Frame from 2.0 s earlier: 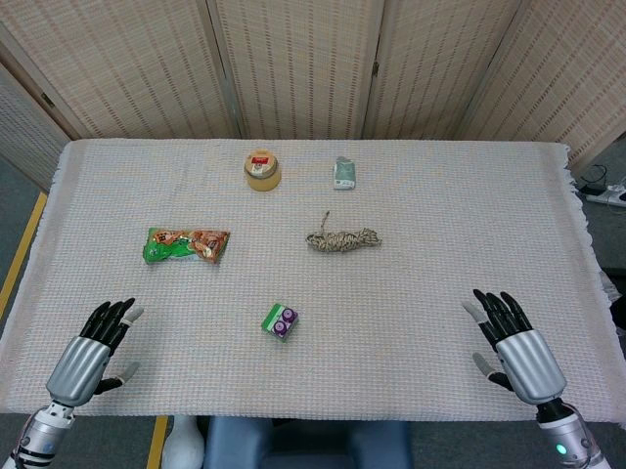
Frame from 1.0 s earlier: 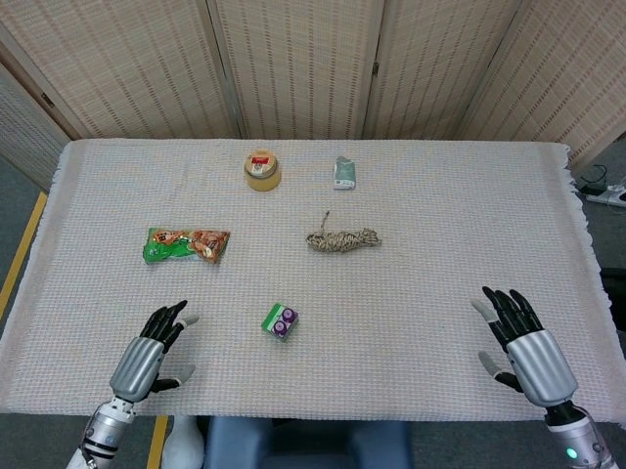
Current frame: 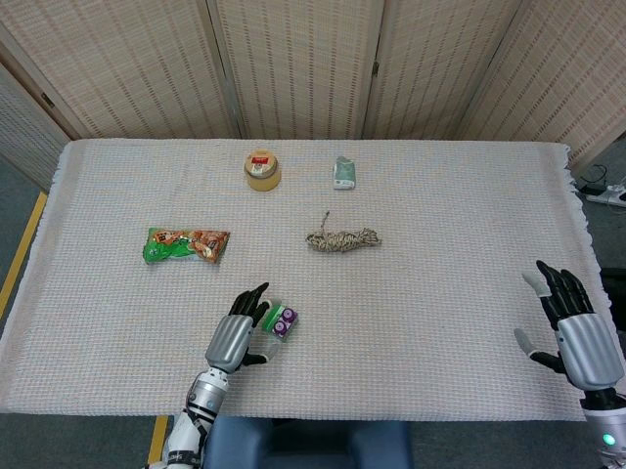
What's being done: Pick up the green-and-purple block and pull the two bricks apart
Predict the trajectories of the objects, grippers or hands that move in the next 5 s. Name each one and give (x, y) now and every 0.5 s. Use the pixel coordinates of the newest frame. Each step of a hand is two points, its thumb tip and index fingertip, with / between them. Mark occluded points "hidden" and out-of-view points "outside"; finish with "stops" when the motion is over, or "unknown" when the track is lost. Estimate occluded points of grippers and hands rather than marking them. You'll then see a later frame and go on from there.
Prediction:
purple brick: (284, 321) (284, 321) (284, 321) (284, 321) (279, 318) (267, 309) (265, 308) (263, 306) (263, 306) (266, 307) (260, 298)
green brick: (279, 321) (279, 321) (279, 321) (279, 321) (275, 318) (267, 308) (265, 306) (264, 304) (264, 304) (266, 303) (263, 293)
left hand: (280, 341)/(277, 301) (294, 343)/(297, 297) (299, 338)/(301, 292) (293, 334)/(296, 287) (285, 331)/(287, 286) (268, 321)/(272, 276) (263, 324)/(269, 281) (257, 319)/(260, 286) (260, 320)/(262, 291) (262, 318)/(263, 292) (256, 311)/(253, 282)
right hand: (515, 329)/(522, 273) (530, 322)/(541, 265) (537, 320)/(553, 263) (541, 321)/(555, 262) (539, 322)/(554, 263) (537, 322)/(551, 264) (536, 322)/(550, 265) (535, 324)/(547, 266) (532, 324)/(545, 266) (532, 324)/(545, 266) (523, 322)/(532, 265)

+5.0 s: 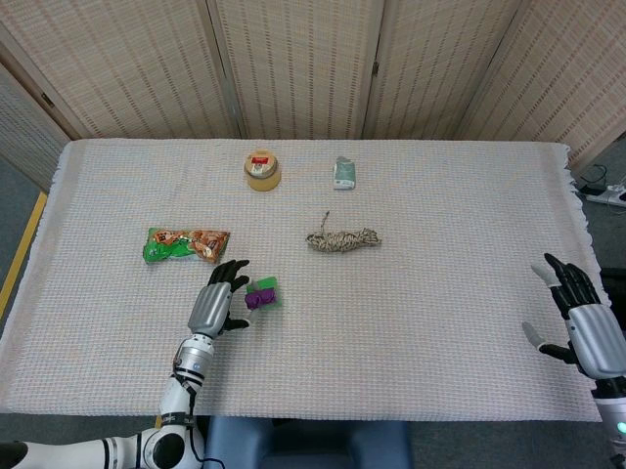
purple brick: (260, 298) (259, 299) (272, 301) (280, 298) (286, 298) (291, 297) (296, 303) (291, 300) (284, 290) (268, 291) (262, 309)
green brick: (263, 293) (266, 296) (279, 297) (288, 294) (294, 294) (299, 293) (296, 294) (298, 291) (305, 289) (325, 287) (379, 288)
left hand: (256, 311)/(253, 282) (256, 312)/(255, 286) (269, 315)/(268, 287) (277, 312)/(276, 284) (283, 311)/(282, 285) (288, 310)/(287, 284) (293, 316)/(291, 289) (291, 313)/(289, 287) (283, 303)/(282, 279) (266, 302)/(266, 280) (259, 319)/(261, 298)
right hand: (523, 322)/(532, 265) (462, 315)/(461, 260) (396, 302)/(387, 252) (342, 317)/(323, 271) (326, 316)/(305, 270) (309, 314)/(290, 269) (304, 312)/(287, 280) (302, 309)/(285, 277) (308, 305)/(293, 273) (332, 303)/(315, 269) (388, 301)/(372, 271)

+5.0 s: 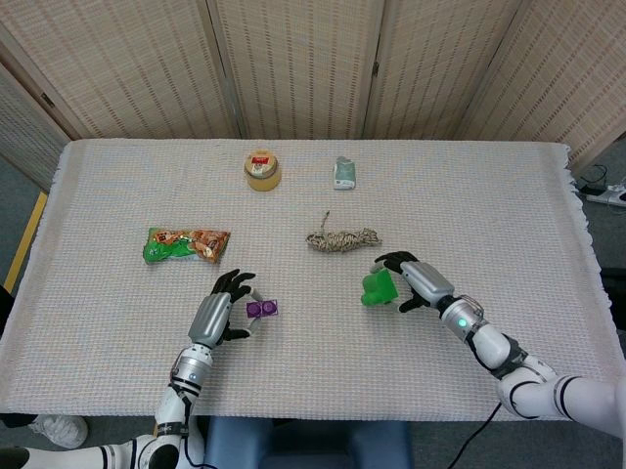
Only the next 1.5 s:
purple brick: (262, 309) (276, 320) stops
green brick: (379, 288) (402, 290) (397, 298) (394, 301)
left hand: (259, 319)/(261, 298) (274, 329)/(274, 310) (270, 325)/(271, 282) (225, 320)/(228, 273)
right hand: (388, 301)/(372, 271) (412, 304)/(396, 274) (411, 316)/(396, 271) (430, 307)/(415, 257)

